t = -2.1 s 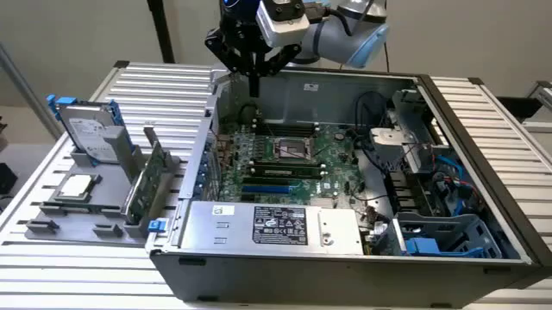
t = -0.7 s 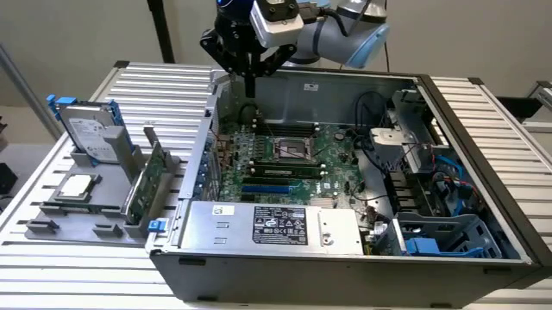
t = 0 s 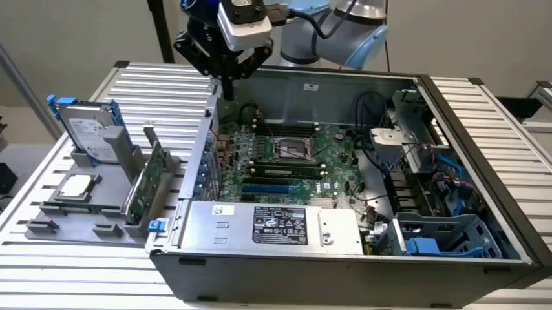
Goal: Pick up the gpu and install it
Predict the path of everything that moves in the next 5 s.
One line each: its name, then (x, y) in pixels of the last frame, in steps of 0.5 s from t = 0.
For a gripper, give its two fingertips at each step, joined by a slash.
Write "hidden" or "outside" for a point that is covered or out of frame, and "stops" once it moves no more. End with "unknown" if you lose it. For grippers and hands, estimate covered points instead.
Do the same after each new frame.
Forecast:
gripper: (228, 97)/(228, 97) (213, 100)/(213, 100) (196, 102)/(196, 102) (180, 104)/(180, 104) (164, 106)/(164, 106) (149, 109)/(149, 109) (133, 112)/(133, 112) (119, 116)/(119, 116) stops

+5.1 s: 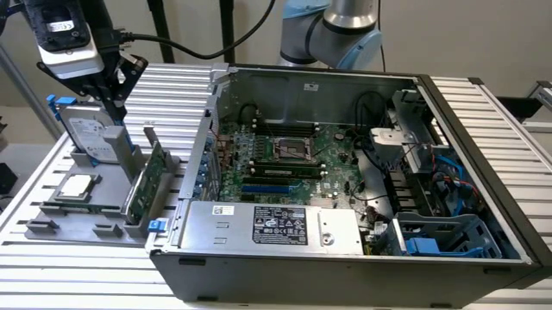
gripper: (134, 114)/(100, 111) (145, 112)/(86, 107) (146, 114)/(87, 110) (147, 119)/(88, 115) (147, 124)/(90, 120) (148, 129)/(91, 125) (148, 134)/(92, 129) (149, 139)/(94, 135) (150, 144)/(95, 140) (151, 149)/(97, 145) (152, 155)/(98, 151)

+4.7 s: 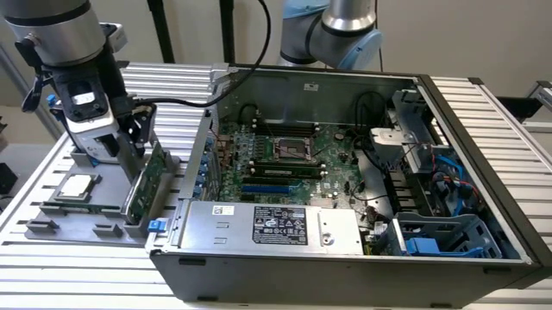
gripper: (151, 152)/(98, 148) (152, 156)/(99, 152) (154, 160)/(101, 157) (155, 164)/(104, 160) (156, 168)/(105, 164) (157, 171)/(107, 168) (158, 175)/(109, 171) (161, 176)/(112, 172) stops

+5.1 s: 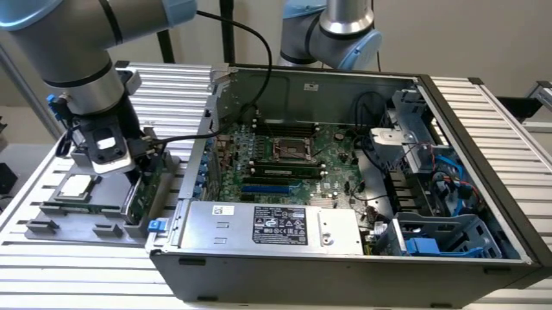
green graphics card: (145, 181) (145, 181) (144, 181) (143, 181) (143, 182) (144, 183) (144, 183) (144, 183) (142, 178) (138, 172) (135, 164)
gripper: (162, 178)/(114, 175) (163, 178)/(115, 175) (141, 181)/(141, 181) (141, 181)/(141, 181) (141, 181)/(141, 181) (141, 181)/(141, 181) (141, 181)/(141, 181) (141, 180)/(141, 180) (138, 175)/(138, 175) (135, 166)/(135, 166) (132, 157)/(132, 157)

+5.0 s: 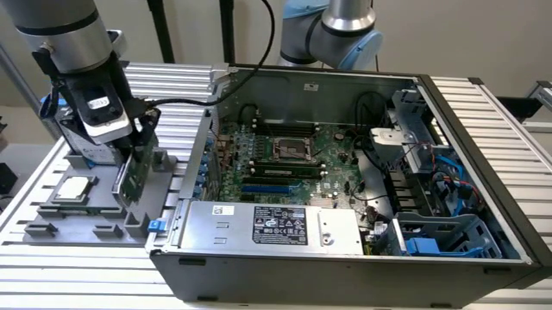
green graphics card: (135, 164) (132, 156) (129, 148) (129, 141) (130, 131) (133, 121) (140, 109) (153, 104) (169, 105) (185, 105) (201, 105)
gripper: (132, 157)/(132, 157) (130, 148)/(130, 148) (128, 138)/(128, 138) (128, 127)/(128, 127) (129, 115)/(129, 115) (131, 103)/(131, 103) (140, 89)/(140, 89) (154, 80)/(154, 80) (170, 80)/(170, 80) (187, 80)/(187, 80) (204, 81)/(204, 81)

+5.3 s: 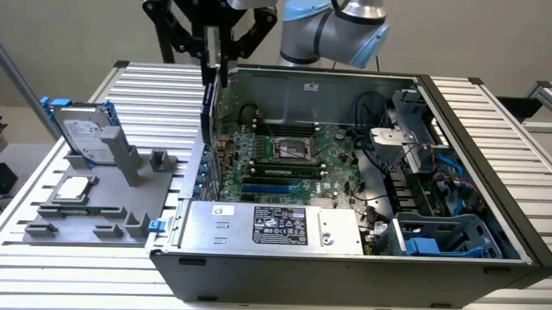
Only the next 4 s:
green graphics card: (210, 105) (231, 109) (251, 113) (270, 117) (288, 121) (297, 123) (302, 124) stops
gripper: (215, 82)/(215, 82) (233, 87)/(233, 87) (251, 93)/(251, 93) (269, 98)/(269, 98) (286, 102)/(286, 102) (299, 105)/(299, 105) stops

